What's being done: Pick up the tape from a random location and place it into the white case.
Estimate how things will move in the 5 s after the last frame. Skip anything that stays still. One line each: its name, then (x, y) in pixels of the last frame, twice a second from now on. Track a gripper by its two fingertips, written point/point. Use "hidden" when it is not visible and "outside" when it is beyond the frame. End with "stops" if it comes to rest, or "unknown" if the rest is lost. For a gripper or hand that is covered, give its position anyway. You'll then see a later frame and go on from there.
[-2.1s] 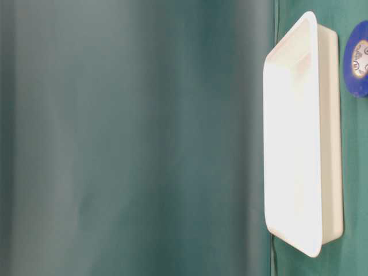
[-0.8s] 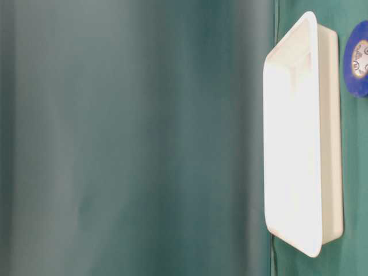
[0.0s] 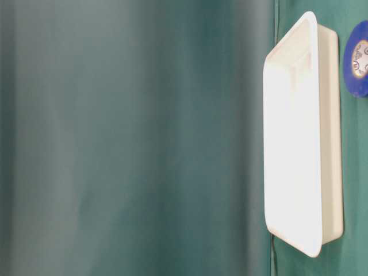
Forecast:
left gripper: outside outside outside (18, 158)/(55, 140) (4, 84)/(35, 83) (59, 46)/(85, 57) (168, 40)/(173, 59) (219, 58)/(214, 71) (275, 66)/(267, 76) (330, 74)/(321, 82) outside

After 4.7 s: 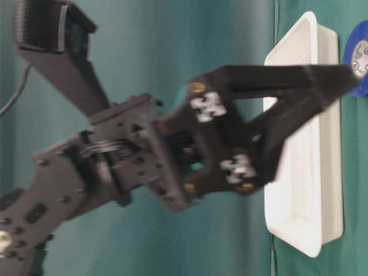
white tape roll: hidden hidden hidden hidden hidden hidden (365, 106) (248, 109) (134, 113) (126, 116) (131, 118)
left gripper: (355, 77)/(345, 84) outside outside outside outside outside (367, 106)/(367, 116) (261, 110)/(259, 121) (156, 116)/(152, 127) (149, 119)/(145, 130) (150, 122)/(146, 133)

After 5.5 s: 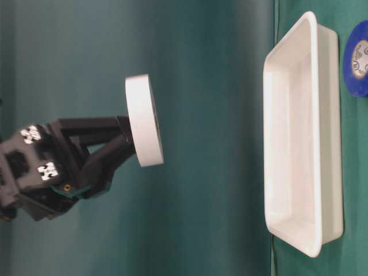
white tape roll: (144, 120) (151, 148) (162, 148) (198, 147) (255, 145) (294, 152) (301, 154) (303, 153) (305, 153) stops
left gripper: (155, 126)/(152, 136) (160, 151)/(157, 161) (171, 151)/(168, 161) (207, 150)/(204, 160) (263, 148)/(261, 158) (302, 154)/(299, 164) (308, 155)/(305, 166) (271, 155)/(269, 168) (226, 155)/(224, 171) (183, 155)/(182, 174) (183, 143)/(182, 159)

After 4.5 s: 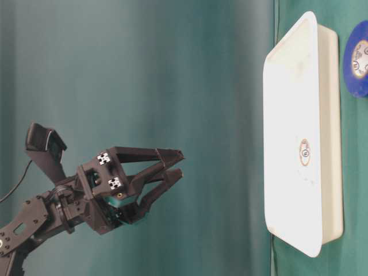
left gripper: (183, 155)/(182, 174) (183, 143)/(182, 159) (183, 122)/(183, 133) (175, 138)/(173, 147) (125, 214)/(123, 223) outside outside outside outside outside outside

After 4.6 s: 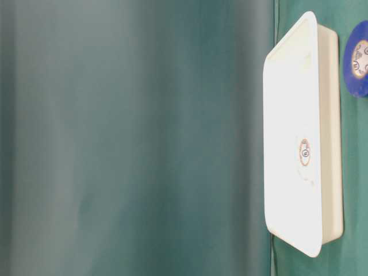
right gripper: outside outside outside (120, 33)/(120, 0) (127, 34)/(127, 0) (150, 20)/(149, 0) outside outside outside outside outside

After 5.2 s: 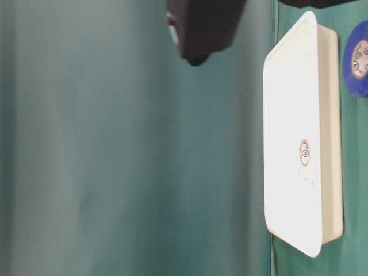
yellow tape roll: hidden hidden hidden hidden hidden hidden hidden hidden hidden (165, 9) (166, 18)
right gripper: outside outside outside outside outside outside outside outside outside (168, 18)/(171, 3) (171, 26)/(173, 15)

